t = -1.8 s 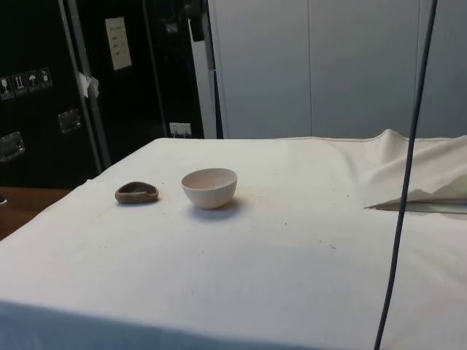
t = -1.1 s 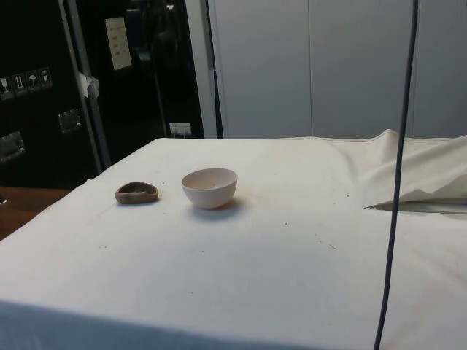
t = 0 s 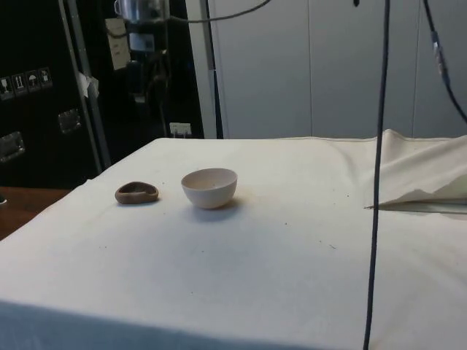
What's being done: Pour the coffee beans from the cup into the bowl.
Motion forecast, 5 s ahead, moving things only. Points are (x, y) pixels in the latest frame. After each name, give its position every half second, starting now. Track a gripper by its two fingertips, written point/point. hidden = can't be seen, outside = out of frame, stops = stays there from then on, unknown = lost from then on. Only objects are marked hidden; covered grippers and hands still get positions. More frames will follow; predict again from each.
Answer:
brown triangular cup: (136, 192) (136, 192) (136, 192) (136, 192) (136, 192) (136, 192) (136, 192) (137, 191) (138, 188) (137, 180) (138, 171)
black two-finger gripper: (140, 102)/(161, 96) (131, 131)/(152, 121) (125, 154)/(144, 142) (123, 169)/(141, 156) (126, 182)/(142, 169) (130, 187)/(145, 174) (135, 189)/(143, 181) (138, 188)/(141, 184) (137, 184)/(141, 180) (137, 176)/(140, 171) (138, 166)/(142, 162)

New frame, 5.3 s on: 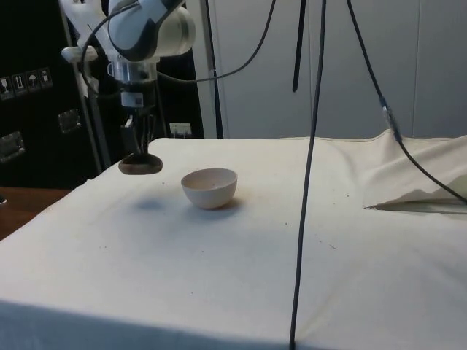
brown triangular cup: (140, 164) (147, 152) (153, 144) (158, 139) (164, 134) (170, 131) (174, 129) (179, 127) (188, 123) (193, 122) (198, 120)
black two-finger gripper: (141, 159)/(144, 155) (148, 147)/(152, 144) (156, 139)/(160, 136) (161, 133)/(165, 131) (168, 129)/(172, 126) (173, 125)/(177, 122) (177, 124)/(180, 121) (183, 121)/(187, 119) (192, 118)/(197, 115) (198, 116)/(202, 114) (203, 115)/(207, 113)

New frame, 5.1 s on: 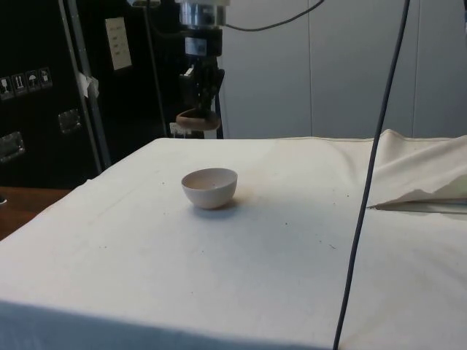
black two-finger gripper: (204, 114)/(208, 112) (205, 113)/(209, 111) (206, 114)/(211, 111) (206, 114)/(212, 112) (204, 113)/(212, 111) (202, 114)/(214, 111) (204, 114)/(218, 112) (208, 115)/(222, 112) (211, 115)/(225, 113) (210, 115)/(225, 113) (204, 117)/(219, 114)

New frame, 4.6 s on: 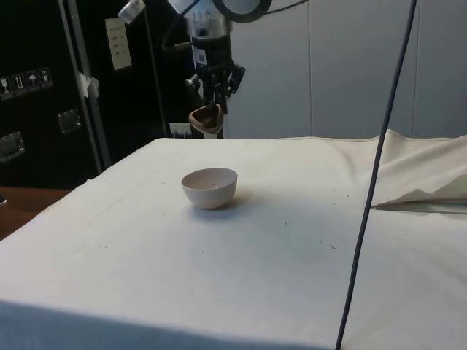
brown triangular cup: (207, 120) (201, 122) (199, 128) (196, 133) (192, 134) (192, 135) (194, 131) (197, 127) (199, 122) (200, 120) (200, 117)
black two-finger gripper: (210, 115)/(225, 113) (203, 117)/(217, 114) (200, 123)/(216, 120) (197, 127)/(214, 125) (194, 127)/(211, 125) (193, 127)/(211, 125) (195, 123)/(213, 122) (197, 119)/(215, 117) (199, 115)/(216, 113) (199, 112)/(217, 110) (199, 109)/(217, 106)

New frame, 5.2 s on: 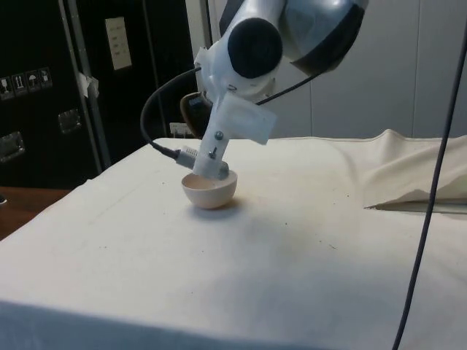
brown triangular cup: (201, 115) (198, 114) (197, 112) (198, 109) (197, 104) (198, 96) (199, 87) (199, 81) stops
black two-finger gripper: (199, 107)/(217, 104) (197, 106)/(214, 102) (196, 104)/(213, 99) (197, 102)/(214, 96) (197, 97)/(213, 90) (197, 90)/(214, 82) (198, 81)/(215, 73) (199, 76)/(215, 68) stops

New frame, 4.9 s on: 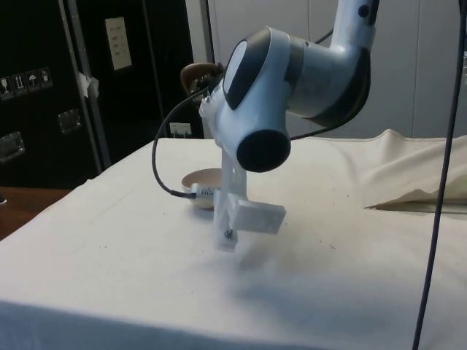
brown triangular cup: (202, 85) (202, 78) (205, 78) (209, 80) (213, 82) (216, 85) (215, 90) (216, 96) (216, 102) (215, 107) (213, 112)
black two-finger gripper: (202, 79)/(218, 71) (202, 72)/(218, 65) (205, 72)/(221, 65) (209, 73)/(226, 68) (213, 74)/(230, 70) (216, 77)/(233, 74) (215, 82)/(232, 80) (216, 88)/(233, 87) (217, 94)/(234, 94) (215, 99)/(232, 99) (214, 104)/(231, 104)

